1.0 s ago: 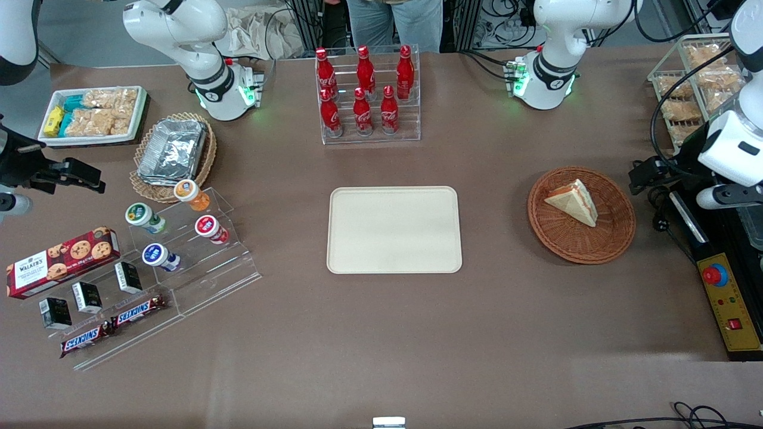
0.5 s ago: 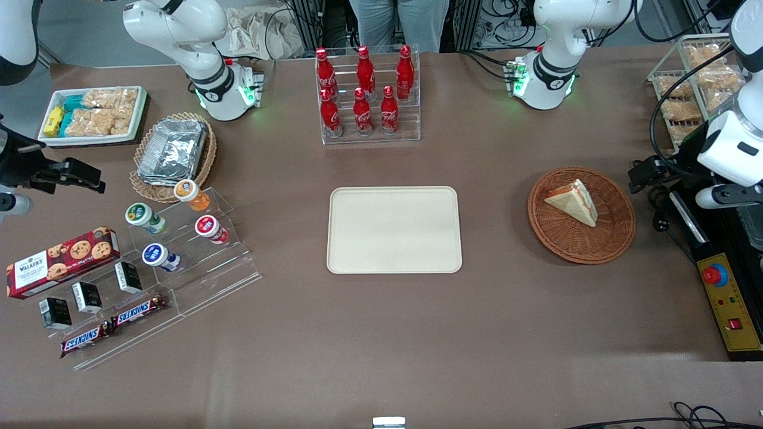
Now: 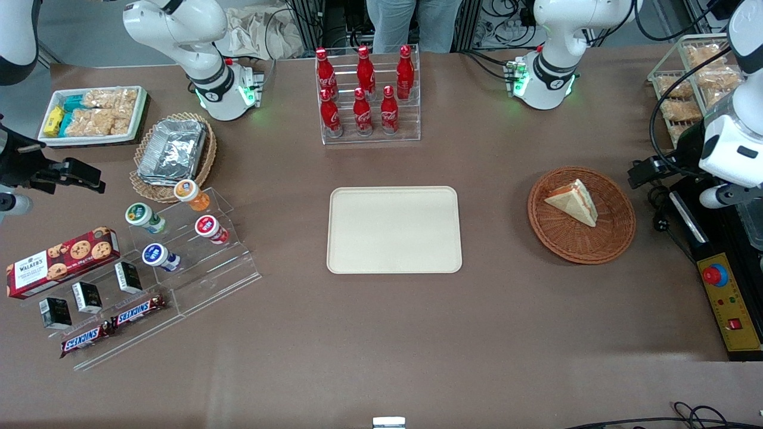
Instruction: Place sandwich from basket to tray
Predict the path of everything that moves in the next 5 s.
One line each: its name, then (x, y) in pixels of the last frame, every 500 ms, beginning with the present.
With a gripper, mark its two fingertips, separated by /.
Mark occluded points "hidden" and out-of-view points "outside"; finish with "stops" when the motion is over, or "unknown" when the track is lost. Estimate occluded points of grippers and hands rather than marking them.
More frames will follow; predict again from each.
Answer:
triangular sandwich: (573, 203) (573, 203) (573, 203) (573, 203) (573, 203) (573, 203) (573, 203) (574, 203) (575, 203) (581, 204) (592, 204)
gripper: (632, 185)/(676, 172) (620, 171)/(657, 152) (610, 176)/(641, 153) (597, 182)/(621, 155) (581, 190)/(601, 165) (569, 199)/(587, 174) (568, 204)/(585, 179) (563, 206)/(580, 182) (564, 208)/(576, 189) (571, 207)/(576, 198) (584, 201)/(589, 194)

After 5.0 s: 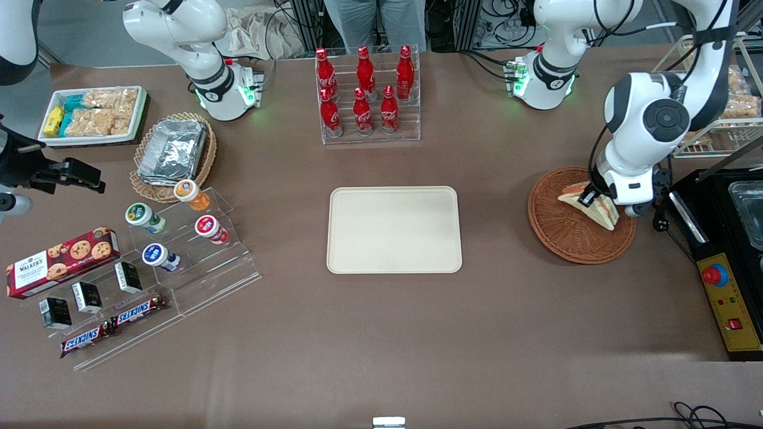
triangular sandwich: (593, 204) (602, 201) (549, 202) (488, 212) (459, 229) (450, 234) (442, 232) stops
gripper: (585, 200)/(590, 194) (606, 191)/(613, 185) (538, 192)/(547, 188) (471, 198)/(480, 196) (450, 216)/(459, 215) (443, 223)/(452, 223) (437, 221)/(445, 221) (432, 220)/(455, 221) (428, 221)/(459, 221) (443, 222)/(478, 221) (525, 217)/(565, 217)

